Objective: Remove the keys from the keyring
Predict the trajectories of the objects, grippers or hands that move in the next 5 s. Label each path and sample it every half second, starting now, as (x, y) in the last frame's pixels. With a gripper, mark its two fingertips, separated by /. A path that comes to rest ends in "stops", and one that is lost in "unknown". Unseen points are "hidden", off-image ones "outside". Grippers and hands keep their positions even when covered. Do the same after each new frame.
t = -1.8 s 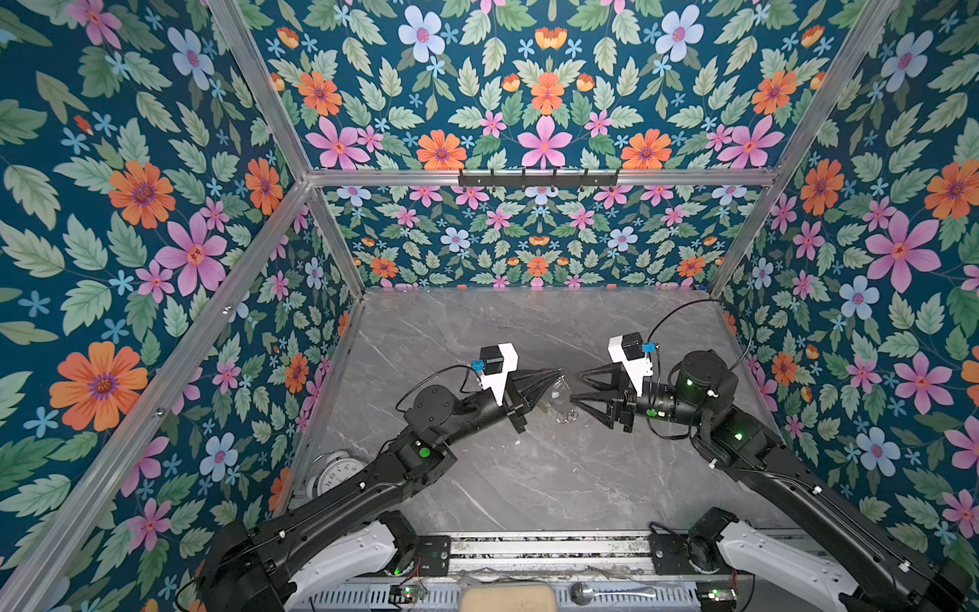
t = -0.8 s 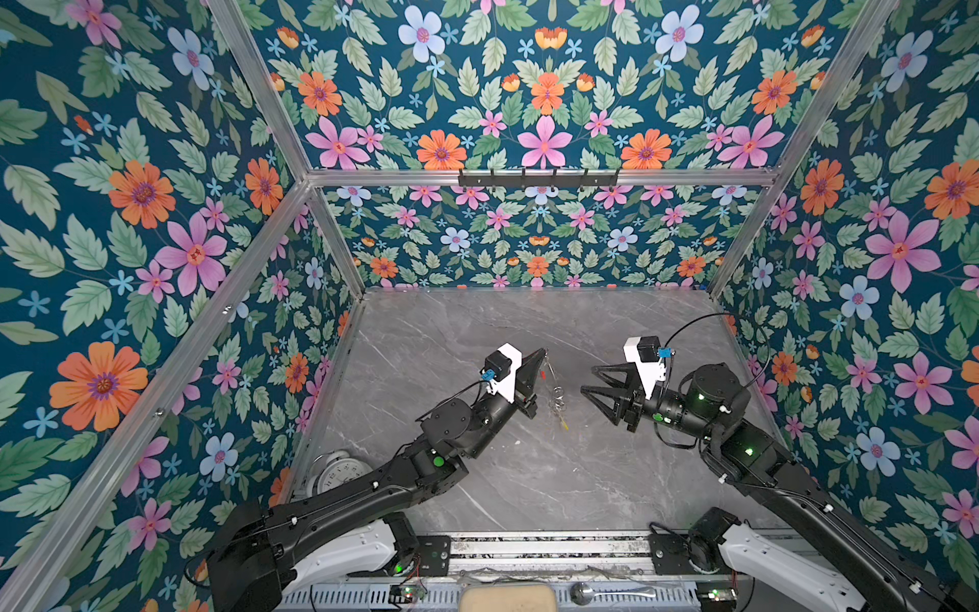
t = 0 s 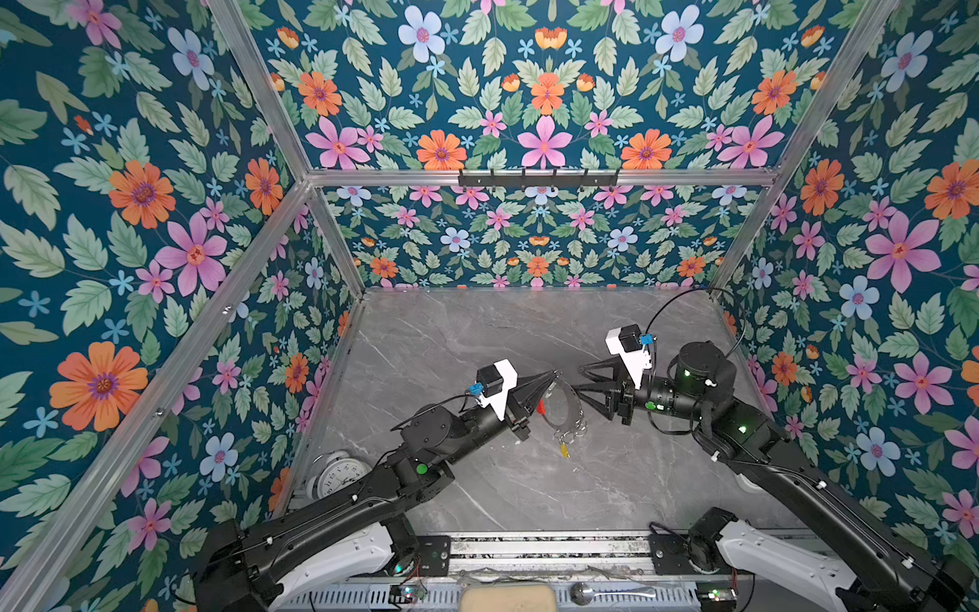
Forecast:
yellow-capped key: (564, 451) (564, 439) hidden (546, 438) (550, 439) (554, 441) (552, 451) (554, 440) (554, 446) (548, 441) (545, 439)
red-capped key: (541, 409) (556, 384) (556, 376) hidden hidden (552, 389) stops
pale green-capped key: (548, 395) (557, 395) (557, 395) (556, 402) (562, 403) (567, 400) (568, 402) (566, 406) (564, 409) stops
robot's left gripper: (555, 374)/(555, 374) (561, 381)/(561, 381) (561, 381)/(561, 381) (560, 381)/(560, 381) (560, 388)/(560, 388) (561, 394)/(561, 394) (563, 400)/(563, 400) (565, 403)/(565, 403) (566, 403)/(566, 403) (562, 397)/(562, 397) (560, 395)/(560, 395)
robot's right gripper: (571, 388)/(579, 371) (563, 402)/(566, 384) (558, 399)/(559, 394) (556, 399)/(556, 397) (567, 397)/(567, 396) (571, 390)/(571, 389) (571, 393)/(571, 392) (570, 396)/(570, 396) (567, 400)/(567, 399) (557, 405)/(557, 404) (562, 403)/(565, 389)

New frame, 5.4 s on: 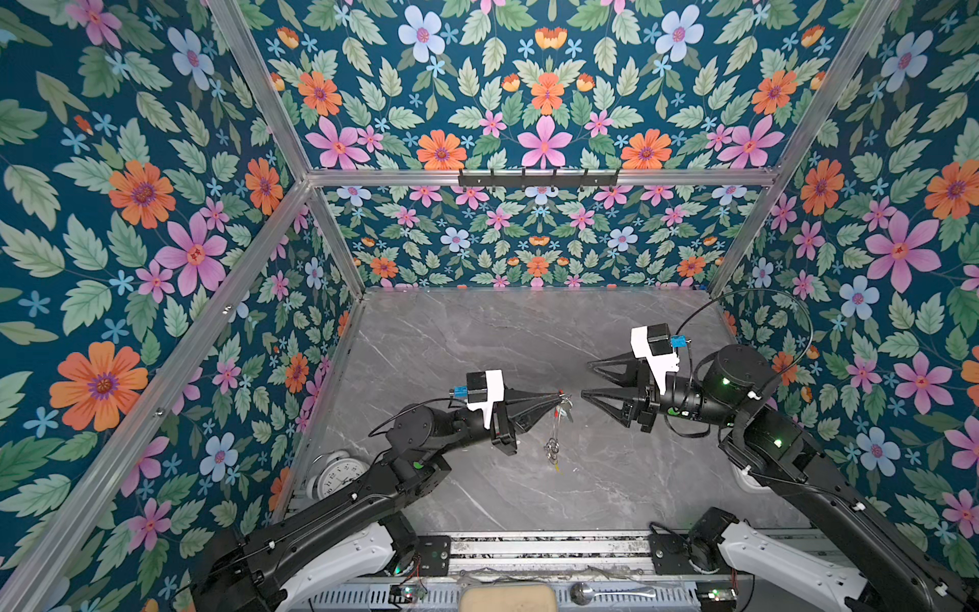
yellow-capped key: (552, 457) (553, 449) (551, 450) (553, 454) (564, 440) (555, 438) stops
red-capped key: (558, 410) (555, 399) (552, 390) (556, 390) (567, 392) (564, 398) (561, 402) (563, 402) (558, 402) stops
robot's left gripper: (560, 397)/(560, 397) (560, 397)/(560, 397) (559, 396)/(559, 396) (558, 392)/(558, 394) (545, 355)/(550, 369) (563, 376)/(564, 389) (566, 384)/(566, 390) stops
robot's right gripper: (581, 391)/(585, 367) (570, 396)/(568, 372) (564, 400)/(562, 390) (564, 397)/(564, 397) (572, 396)/(572, 396) (570, 395)/(570, 395) (568, 394)/(568, 394) (568, 395)/(568, 394) (568, 394)/(568, 394) (571, 400)/(575, 379) (576, 396)/(576, 377)

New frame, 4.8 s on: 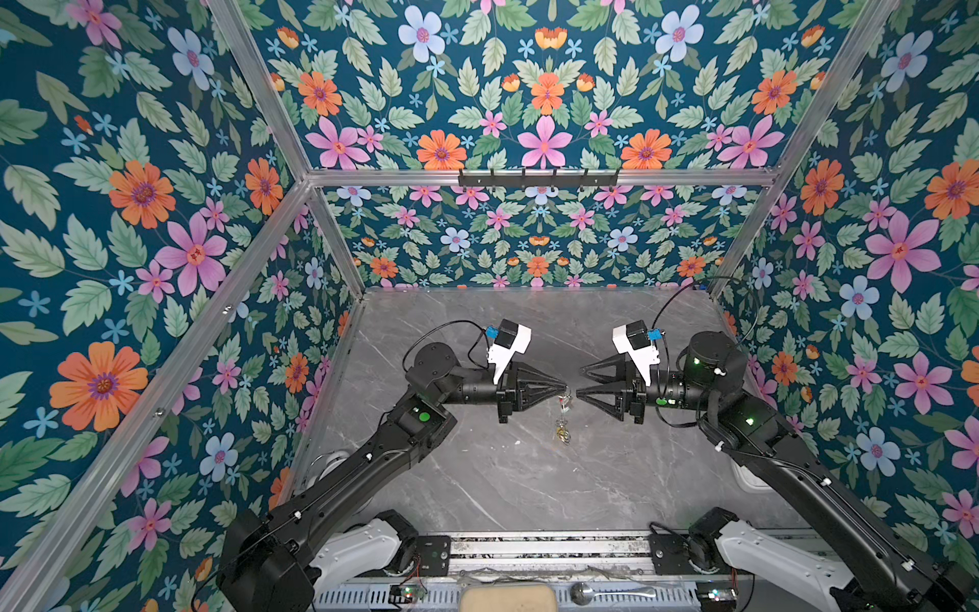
large metal keyring: (563, 413) (556, 412) (553, 405) (552, 400) (552, 398) (546, 392) (543, 393) (548, 394) (554, 404) (561, 407) (562, 404)
yellow-capped key: (563, 436) (547, 443) (550, 429) (548, 428) (552, 431) (539, 413) (529, 424) (538, 422) (549, 442) (562, 443) (563, 434)
red-capped key: (558, 401) (553, 398) (553, 393) (548, 390) (548, 388) (540, 383) (536, 384) (544, 384) (553, 388) stops
pale green-capped key: (563, 402) (562, 397) (556, 395) (550, 397) (547, 393) (546, 382) (544, 381) (550, 384) (560, 393) stops
robot's left gripper: (565, 387)/(565, 387) (562, 382)/(562, 382) (558, 375)/(558, 375) (555, 373)/(555, 373) (552, 372)/(552, 372) (544, 362)/(544, 362) (543, 361)/(543, 361) (544, 362)/(544, 362) (544, 356)/(547, 369) (558, 371)/(558, 381) (558, 377)/(559, 382)
robot's right gripper: (577, 393)/(580, 373) (572, 402)/(571, 384) (559, 396)/(559, 394) (551, 401)/(551, 400) (572, 401)/(575, 380) (557, 372)/(560, 354) (549, 370)/(549, 364) (549, 368)/(549, 367) (560, 377)/(560, 376) stops

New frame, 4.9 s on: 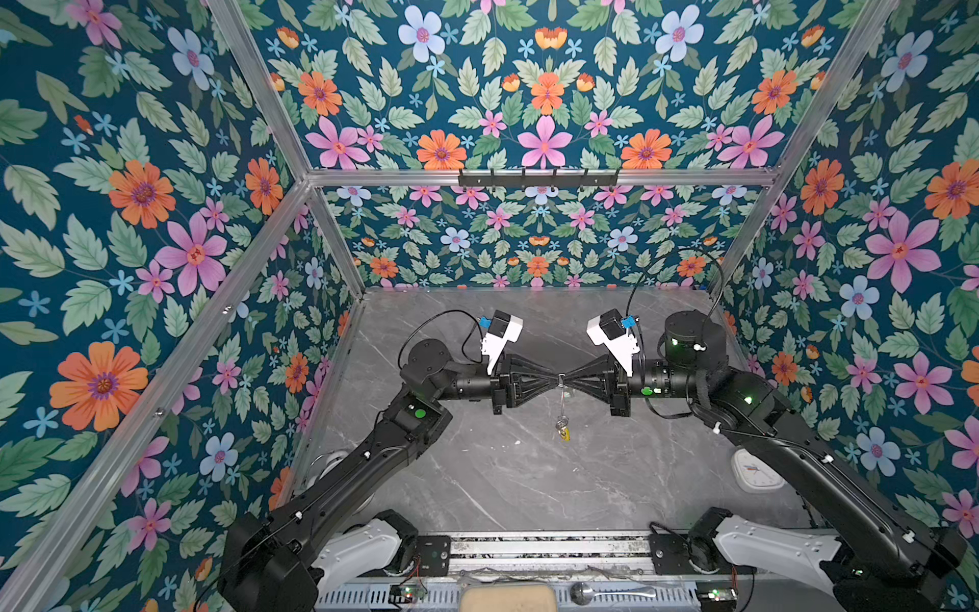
large metal keyring: (563, 404) (560, 404) (557, 404) (555, 405) (551, 403) (548, 400) (545, 399) (543, 399) (543, 384) (540, 384) (538, 392)
yellow-capped key: (564, 436) (555, 425) (543, 433) (546, 433) (543, 431) (540, 429) (536, 431) (531, 435) (549, 413) (532, 409) (523, 425)
red-capped key: (560, 393) (555, 393) (551, 395) (549, 393) (545, 391) (542, 388) (539, 387) (537, 387) (537, 375) (534, 373) (537, 366)
pale green-capped key: (564, 395) (561, 393) (560, 393) (557, 395) (551, 395) (545, 396) (542, 392) (540, 384) stops
robot's left gripper: (558, 377)/(559, 382) (559, 378)/(559, 381) (557, 382)/(557, 382) (554, 380)/(554, 380) (553, 377)/(553, 377) (546, 372)/(546, 372) (544, 370)/(544, 370) (539, 368)/(539, 368) (534, 359)/(534, 359) (533, 357)/(533, 358) (531, 354)/(534, 368)
robot's right gripper: (564, 379)/(564, 379) (564, 377)/(564, 377) (564, 381)/(566, 374) (565, 397)/(567, 375) (560, 394)/(559, 391) (554, 394)/(553, 394) (545, 389)/(545, 389) (564, 384)/(567, 364) (547, 365)/(548, 354) (541, 362)/(542, 360) (546, 365)/(546, 365)

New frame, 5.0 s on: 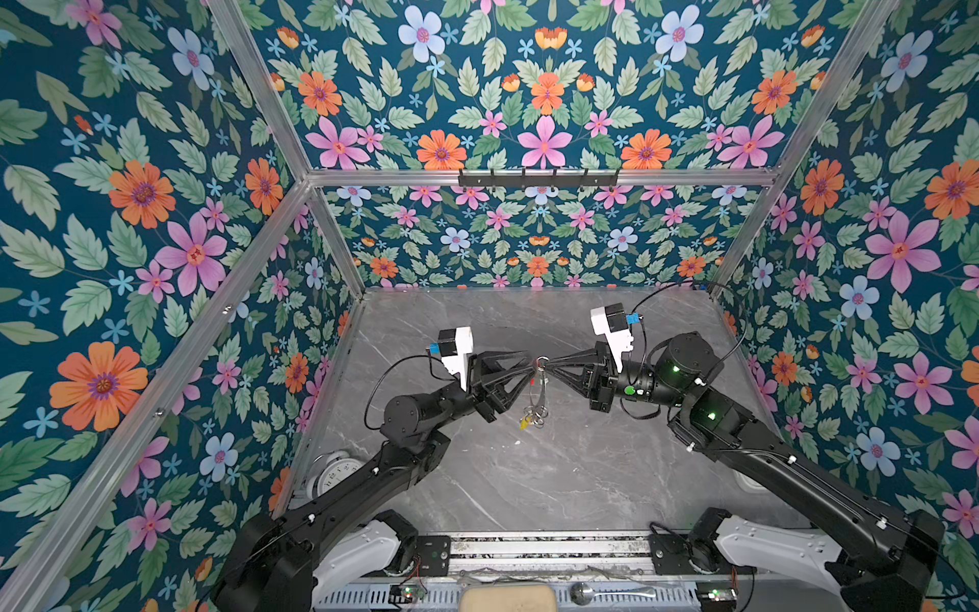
large metal keyring: (538, 392) (558, 404) (557, 405) (556, 406) (558, 409) (555, 412) (553, 413) (550, 409) stops
yellow-capped key: (523, 425) (561, 433) (551, 433) (543, 433) (551, 430) (552, 435) (547, 438) (543, 440) (538, 442) (543, 436) (545, 431)
red-capped key: (537, 366) (555, 382) (552, 389) (549, 395) (549, 396) (549, 399) (547, 401) (545, 397) stops
pale green-capped key: (540, 379) (558, 395) (558, 395) (558, 395) (555, 401) (555, 401) (554, 401) (550, 400) (546, 398) stops
robot's left gripper: (531, 354)/(534, 368) (546, 357)/(549, 370) (554, 372)/(556, 380) (559, 378)/(559, 381) (555, 383)/(555, 383) (554, 385)/(554, 385) (554, 386)/(554, 386) (550, 379)/(550, 379) stops
robot's right gripper: (546, 365)/(546, 365) (560, 382)/(560, 382) (562, 383)/(562, 383) (560, 379)/(560, 379) (565, 389)/(571, 371) (563, 403)/(563, 381) (556, 399)/(555, 385) (555, 395)/(555, 394) (546, 398)/(546, 397) (545, 393)/(545, 393) (563, 398)/(567, 377)

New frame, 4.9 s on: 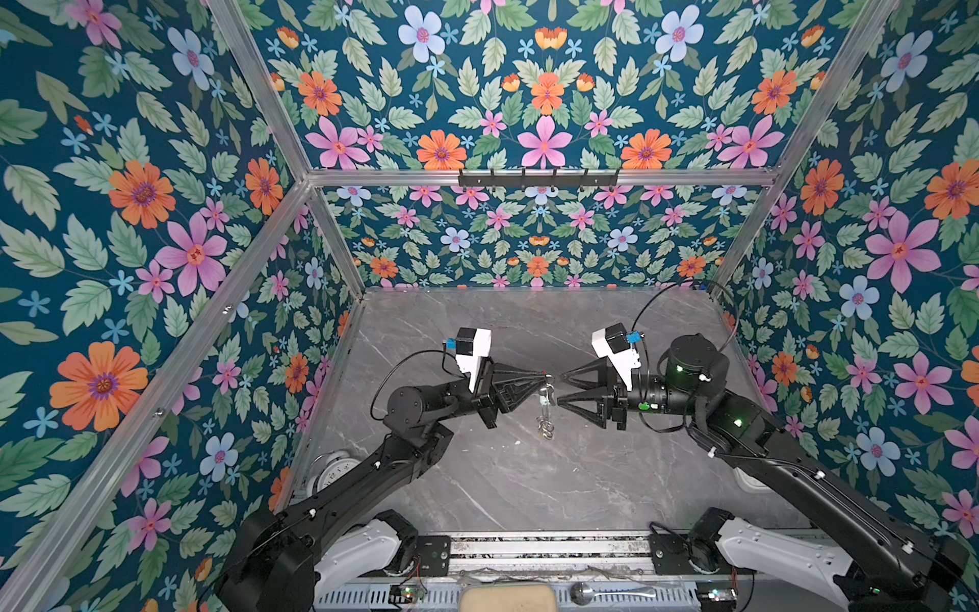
robot's left gripper: (545, 377)/(545, 377) (543, 372)/(543, 372) (542, 371)/(542, 372) (542, 372)/(542, 372) (543, 369)/(543, 375) (551, 366)/(553, 378) (558, 378)/(559, 385) stops
robot's right gripper: (559, 400)/(562, 379) (579, 383)/(585, 360) (556, 376)/(559, 361) (549, 379)/(549, 372) (551, 379)/(551, 378) (561, 386)/(561, 386) stops

